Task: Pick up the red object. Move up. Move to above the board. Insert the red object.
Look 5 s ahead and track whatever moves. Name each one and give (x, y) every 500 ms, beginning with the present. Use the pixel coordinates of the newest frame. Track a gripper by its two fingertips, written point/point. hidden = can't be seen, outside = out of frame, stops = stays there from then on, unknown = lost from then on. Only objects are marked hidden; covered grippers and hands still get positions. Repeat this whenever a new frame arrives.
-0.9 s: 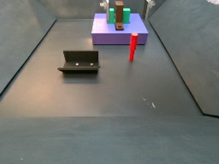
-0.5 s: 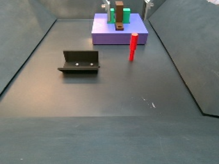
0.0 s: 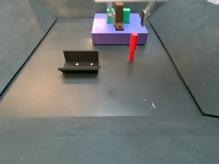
red peg: (133, 46) (133, 46) (133, 46) (133, 46) (133, 46) (134, 46) (138, 46) (138, 45) (138, 45) (139, 42) (142, 33)
gripper: (114, 25)/(140, 25) (118, 34)/(144, 33) (120, 41)/(144, 40) (121, 43)/(145, 42) (122, 47)/(146, 45) (125, 46)/(148, 44) (133, 45)/(144, 44) (132, 44)/(143, 43) (132, 44)/(142, 43) (132, 40)/(142, 40) (137, 12)/(149, 11)

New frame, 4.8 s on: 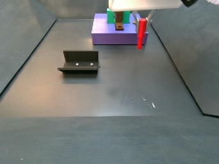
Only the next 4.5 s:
red peg: (142, 33) hidden hidden hidden hidden hidden (116, 2) (120, 7) (120, 11) (119, 20)
gripper: (134, 31)/(145, 30) outside outside outside outside outside outside (116, 5)/(125, 5) (115, 8)/(124, 9) (114, 17)/(123, 18)

